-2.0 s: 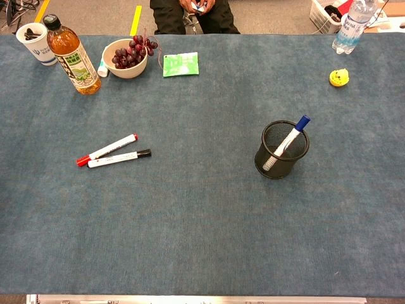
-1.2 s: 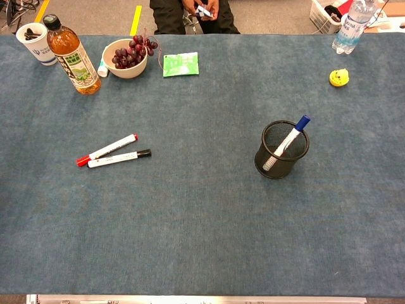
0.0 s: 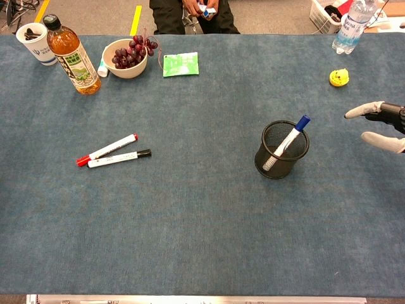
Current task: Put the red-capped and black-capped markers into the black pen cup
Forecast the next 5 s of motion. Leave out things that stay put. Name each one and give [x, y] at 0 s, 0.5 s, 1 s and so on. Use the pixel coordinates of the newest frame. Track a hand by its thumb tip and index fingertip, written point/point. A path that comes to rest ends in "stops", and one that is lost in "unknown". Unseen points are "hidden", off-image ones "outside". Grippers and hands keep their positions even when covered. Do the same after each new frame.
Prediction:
black mesh pen cup: [282, 149] [282, 149] [282, 149] [282, 149] [282, 149] [274, 146] [275, 130] [309, 75] [347, 48] [361, 42] [364, 41]
blue-capped marker: [287, 143] [287, 143] [287, 143] [287, 143] [287, 143] [278, 139] [278, 123] [319, 65] [358, 43] [373, 39] [378, 38]
left robot hand: outside outside outside outside outside outside outside [0, 127]/[19, 94] [32, 145]/[51, 117] [55, 159]/[75, 127] [73, 166]/[94, 130]
right robot hand: [362, 136]/[346, 116] [325, 153]/[316, 127] [305, 165]/[299, 129] [291, 172]/[287, 131] [283, 173]/[278, 129] [273, 173]/[264, 127] [273, 158]/[266, 113] [302, 111]/[297, 55] [337, 88]/[338, 25] [350, 83]/[353, 18] [354, 83]/[356, 17]

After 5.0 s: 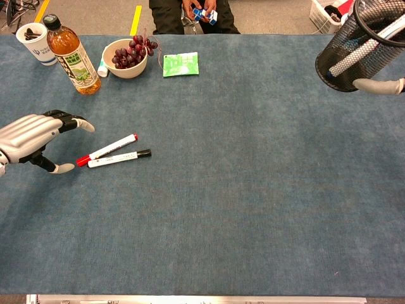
black mesh pen cup: [364, 41] [369, 39] [373, 36] [374, 37] [376, 36] [379, 35] [381, 34] [384, 32] [386, 31] [389, 28] [389, 27]
blue-capped marker: [378, 38] [382, 37] [386, 35] [387, 35] [389, 35] [393, 35] [394, 33] [396, 32] [399, 31] [401, 29] [401, 28]
left robot hand: [73, 166]/[94, 130] [83, 166]/[103, 123] [84, 166]/[104, 123] [83, 159]/[102, 118] [84, 151]/[100, 115] [84, 156]/[94, 136] [87, 156]/[94, 140] [88, 155]/[94, 142] [92, 156]/[97, 145] [96, 156]/[100, 147] [97, 155]/[101, 146]
right robot hand: [354, 83]/[356, 17] [358, 81]/[362, 15] [361, 79]/[365, 13] [362, 80]/[366, 13] [365, 80]/[369, 13] [368, 79]/[372, 12] [369, 77]/[373, 10] [372, 76]/[376, 9] [375, 75]/[379, 7] [378, 73]/[382, 5] [377, 72]/[381, 4]

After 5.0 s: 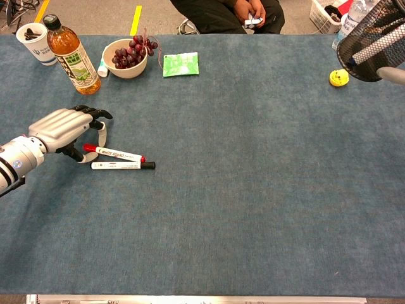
black mesh pen cup: [389, 27] [381, 35] [337, 59] [277, 85] [223, 108] [187, 119] [168, 118] [159, 119] [155, 120] [150, 119] [155, 113]
red-capped marker: [114, 153] [109, 142] [86, 104] [71, 79] [73, 72] [86, 73] [99, 86] [107, 87] [110, 83] [116, 87] [144, 100]
blue-capped marker: [401, 28] [394, 34] [349, 53] [285, 73] [224, 95] [187, 109] [168, 107] [159, 107] [155, 109] [151, 107] [157, 96]
left robot hand: [97, 155]/[101, 146] [91, 141]/[96, 132] [66, 103]/[69, 93] [50, 78]/[53, 67] [52, 70]/[55, 59] [62, 70]/[67, 59] [76, 79]/[83, 67] [86, 78]/[92, 67] [89, 75]/[95, 64] [95, 79]/[100, 70] [89, 78]/[111, 35]
right robot hand: [377, 72]/[381, 4] [370, 79]/[373, 11] [330, 98]/[328, 37] [277, 119]/[266, 66] [229, 138]/[212, 91] [196, 147]/[179, 103] [177, 145]/[162, 103] [167, 145]/[154, 103] [164, 147]/[151, 105] [159, 145]/[146, 104] [163, 139]/[150, 98]

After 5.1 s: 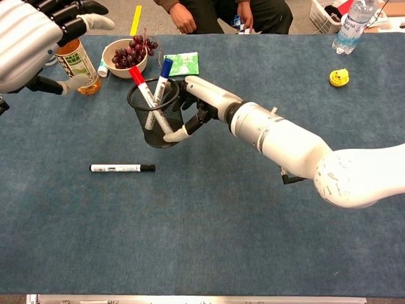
black mesh pen cup: [156, 111] [202, 84] [239, 70] [259, 59] [265, 62] [270, 62] [274, 62] [277, 61] [278, 59] [278, 59] [270, 65]
red-capped marker: [151, 103] [196, 73] [232, 59] [251, 46] [257, 50] [263, 51] [266, 51] [269, 49] [271, 48] [270, 48] [262, 53]
black-capped marker: [122, 168] [122, 168] [122, 168] [122, 168] [122, 168] [122, 168] [122, 168] [122, 168] [122, 166] [119, 161] [106, 137]
blue-capped marker: [159, 94] [205, 65] [244, 50] [265, 38] [271, 41] [277, 42] [280, 42] [284, 40] [285, 39] [285, 39] [276, 45]
left robot hand: [87, 77]/[113, 26] [51, 89]/[68, 53] [54, 120]/[67, 99] [89, 146]/[103, 127] [113, 165]/[125, 148] [125, 172]/[135, 158] [133, 175]/[141, 162] [133, 174]/[139, 162] [134, 173]/[139, 163] [132, 169]/[136, 161] [122, 143]/[124, 134]
right robot hand: [164, 138]/[152, 96] [206, 113]/[194, 66] [242, 101]/[232, 51] [259, 92]/[251, 39] [265, 94]/[257, 42] [269, 94]/[262, 42] [273, 94]/[266, 42] [275, 92]/[269, 40] [276, 91]/[270, 39] [275, 91]/[270, 39] [269, 97]/[261, 46]

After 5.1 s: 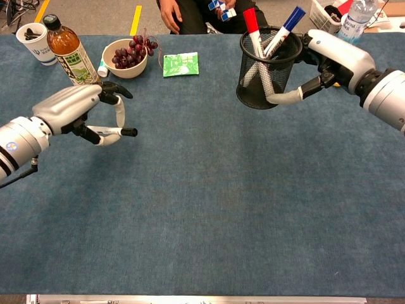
black mesh pen cup: [268, 67] [231, 89] [188, 107] [162, 112] [147, 110] [142, 109] [141, 108] [158, 112] [184, 122] [194, 129] [193, 138]
red-capped marker: [259, 54] [223, 78] [180, 98] [154, 104] [139, 102] [135, 100] [134, 99] [154, 102] [178, 112] [189, 121] [187, 131]
black-capped marker: [103, 131] [87, 85] [77, 47] [84, 37] [103, 41] [113, 46] [128, 66] [165, 108] [191, 119] [202, 128] [200, 138]
blue-capped marker: [274, 46] [236, 70] [193, 90] [167, 97] [152, 96] [147, 95] [147, 93] [161, 94] [187, 105] [198, 113] [197, 123]
left robot hand: [119, 136]/[121, 127] [97, 88]/[96, 75] [82, 46]/[76, 29] [87, 32]/[80, 16] [104, 35]/[99, 20] [116, 39]/[110, 26] [121, 50]/[119, 31] [108, 48]/[119, 6] [98, 52]/[108, 7] [97, 60]/[108, 15] [96, 64]/[108, 20]
right robot hand: [267, 99]/[259, 47] [235, 120]/[222, 70] [196, 136]/[180, 90] [171, 140]/[156, 96] [153, 137]/[142, 94] [148, 136]/[139, 93] [147, 135]/[138, 93] [164, 139]/[154, 97] [189, 148]/[178, 106] [200, 155]/[188, 113] [200, 163]/[187, 123]

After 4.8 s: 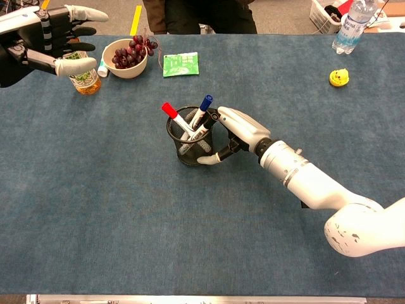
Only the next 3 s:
black mesh pen cup: [192, 134] [196, 142] [199, 143] stops
red-capped marker: [186, 127] [189, 136] [192, 139] stops
black-capped marker: [199, 134] [203, 143] [208, 145] stops
blue-capped marker: [196, 119] [200, 128] [206, 130] stops
left robot hand: [96, 62]/[107, 18] [98, 66]/[110, 22] [99, 68]/[112, 24] [97, 71]/[109, 26] [70, 78]/[79, 33] [26, 88]/[31, 43] [1, 99]/[3, 53]
right robot hand: [197, 160]/[185, 119] [204, 166]/[191, 122] [215, 167]/[199, 107] [241, 167]/[220, 104] [303, 135]/[285, 86] [348, 104]/[335, 80] outside

